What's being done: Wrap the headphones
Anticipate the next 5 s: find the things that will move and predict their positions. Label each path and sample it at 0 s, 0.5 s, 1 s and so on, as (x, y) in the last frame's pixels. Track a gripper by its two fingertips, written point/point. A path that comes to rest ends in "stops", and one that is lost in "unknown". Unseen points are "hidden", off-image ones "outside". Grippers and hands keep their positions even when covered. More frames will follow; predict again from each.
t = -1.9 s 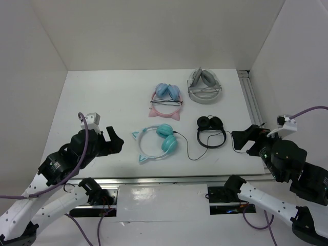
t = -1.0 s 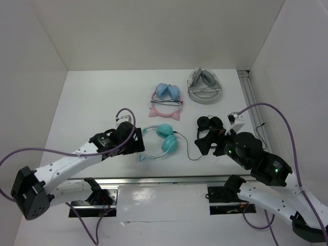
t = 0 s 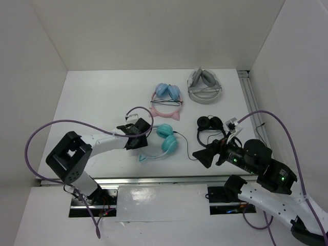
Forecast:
teal cat-ear headphones: (156, 143) (159, 141) (147, 155) (120, 130) (102, 117) (101, 118) (109, 125) (109, 125) (106, 123) (99, 114) (91, 109)
robot's left gripper: (132, 146)/(143, 144) (140, 144)/(140, 144) (125, 156)/(125, 156) (93, 130)/(93, 129) (73, 117)/(73, 117) (72, 119)/(72, 119) (80, 124)/(81, 124) (82, 124)/(83, 124) (79, 124)/(80, 124) (71, 118)/(72, 117) (64, 115)/(65, 115)
robot's right gripper: (193, 153)/(205, 146) (194, 151)/(206, 144) (194, 151)/(206, 144) (173, 147)/(182, 136) (158, 142)/(168, 129) (151, 149)/(154, 131) (149, 130)/(156, 115) (148, 120)/(149, 119) (149, 127)/(152, 122) (152, 129)/(155, 125) (155, 131)/(160, 126)

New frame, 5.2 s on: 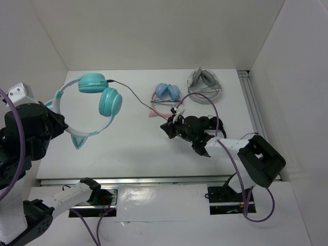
teal cat-ear headphones: (87, 107) (97, 110) (107, 114) (124, 127) (142, 145) (141, 151) (144, 160) (143, 166) (140, 164) (138, 155) (131, 139)
robot's left gripper: (61, 116)/(62, 115) (66, 118)/(67, 117) (77, 118)/(78, 117) (100, 126)/(101, 126) (122, 135)/(122, 135) (122, 139)/(123, 139) (126, 145)/(127, 145) (131, 150)/(131, 150) (127, 146)/(128, 146) (119, 134)/(120, 135) (112, 127)/(112, 127)
robot's right gripper: (160, 126)/(160, 126) (159, 121)/(159, 121) (144, 140)/(144, 140) (136, 143)/(136, 143) (141, 133)/(141, 133) (161, 122)/(161, 122) (175, 109)/(175, 109) (168, 104)/(168, 104) (165, 104)/(165, 104) (162, 108)/(162, 108) (147, 129)/(147, 129)

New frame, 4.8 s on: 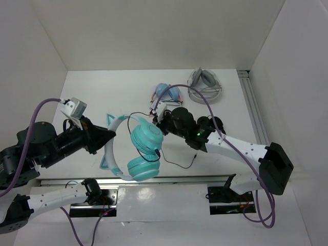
teal cat-ear headphones: (133, 148) (127, 126) (122, 110) (129, 106) (126, 104) (121, 105) (124, 116) (129, 132) (135, 150) (153, 168) (151, 164)
robot's left gripper: (115, 131)/(116, 132) (104, 121)/(104, 121) (98, 112)/(99, 112) (99, 107)/(99, 107) (98, 106)/(99, 105) (93, 108)/(93, 108) (95, 113)/(96, 113) (109, 127)/(110, 127) (120, 138)/(121, 138) (138, 149)/(138, 150) (137, 147)/(138, 147)
robot's right gripper: (153, 122)/(153, 122) (144, 138)/(144, 138) (138, 145)/(138, 145) (132, 167)/(132, 167) (133, 181)/(133, 180) (138, 193)/(138, 193) (134, 185)/(134, 185) (145, 150)/(145, 150) (158, 138)/(158, 138) (169, 126)/(169, 126) (174, 117)/(174, 117)

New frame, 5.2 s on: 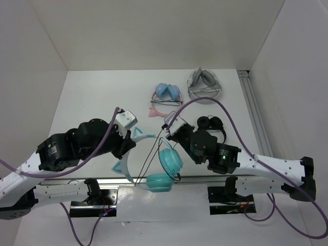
teal cat-ear headphones: (150, 163) (144, 155) (138, 146) (136, 141) (135, 131) (132, 124) (128, 125) (129, 123) (136, 127) (140, 140) (146, 159)
robot's left gripper: (135, 144)/(135, 144) (126, 137)/(127, 137) (115, 132)/(115, 132) (116, 130)/(117, 130) (113, 122)/(114, 122) (106, 116)/(107, 116) (101, 118)/(101, 118) (102, 117)/(103, 117) (105, 121)/(105, 121) (115, 128)/(116, 128) (131, 143)/(131, 143)
robot's right gripper: (170, 116)/(170, 116) (158, 116)/(158, 116) (142, 125)/(142, 125) (135, 133)/(135, 132) (132, 137)/(132, 135) (133, 145)/(133, 143) (136, 147)/(136, 147) (132, 169)/(132, 169) (133, 172)/(133, 172) (142, 166)/(142, 166) (151, 168)/(151, 168)

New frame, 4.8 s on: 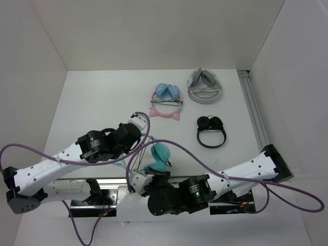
teal cat-ear headphones: (143, 155) (151, 167) (156, 169) (155, 174) (150, 170) (150, 168) (151, 165) (154, 169) (157, 168) (156, 170) (155, 161)
robot's left gripper: (127, 140)/(127, 140) (138, 149)/(139, 149) (146, 148)/(147, 149) (145, 152)/(146, 152) (139, 148)/(140, 149) (138, 147)/(138, 148) (138, 146)/(138, 146) (145, 148)/(145, 148) (147, 147)/(147, 147) (147, 147)/(147, 148) (143, 140)/(143, 141)
robot's right gripper: (148, 168)/(148, 168) (154, 170)/(154, 170) (163, 165)/(163, 165) (157, 156)/(157, 156) (157, 151)/(157, 151) (158, 149)/(158, 149) (157, 143)/(157, 143) (157, 143)/(157, 143) (160, 142)/(160, 142) (165, 138)/(166, 135) (167, 131)/(168, 130)

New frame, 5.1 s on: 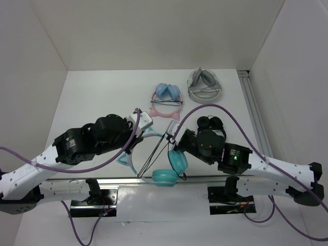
teal cat-ear headphones: (155, 159) (147, 175) (144, 174) (146, 166) (149, 157) (153, 146) (162, 138) (172, 139) (174, 138) stops
robot's left gripper: (142, 139)/(143, 139) (138, 149)/(139, 150) (135, 150)/(135, 151) (133, 145)/(134, 146) (134, 137)/(135, 138) (131, 132)/(132, 133) (144, 128)/(145, 128) (157, 130)/(158, 130) (145, 130)/(161, 133) (124, 121)/(143, 122) (103, 143)/(118, 146)
robot's right gripper: (167, 130)/(168, 129) (176, 120)/(181, 114) (181, 114)/(187, 109) (183, 110)/(191, 106) (184, 109)/(192, 105) (190, 107)/(201, 104) (188, 110)/(209, 107) (194, 114)/(214, 111) (190, 117)/(209, 113) (191, 121)/(209, 117) (205, 136)/(220, 131)

